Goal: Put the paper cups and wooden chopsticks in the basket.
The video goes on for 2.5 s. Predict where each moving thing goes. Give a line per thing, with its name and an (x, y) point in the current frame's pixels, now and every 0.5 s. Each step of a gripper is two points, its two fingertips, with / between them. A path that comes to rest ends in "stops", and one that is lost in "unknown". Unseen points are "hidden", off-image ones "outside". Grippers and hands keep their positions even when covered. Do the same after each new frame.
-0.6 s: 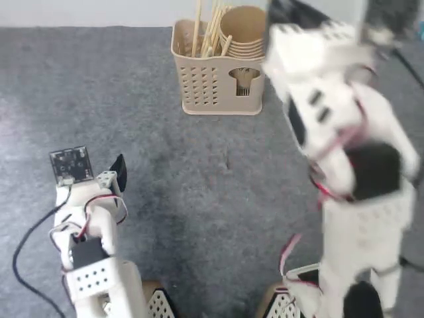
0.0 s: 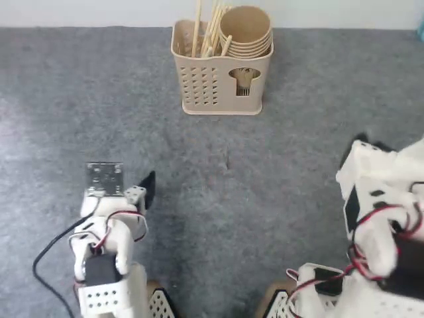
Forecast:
left gripper: (111, 179)/(154, 171) (122, 185)/(163, 182) (123, 189)/(140, 190) (116, 193)/(123, 193) stops
right gripper: (360, 134)/(372, 140) (326, 189)/(338, 191) (326, 199)/(333, 199) (323, 205)/(328, 205) stops

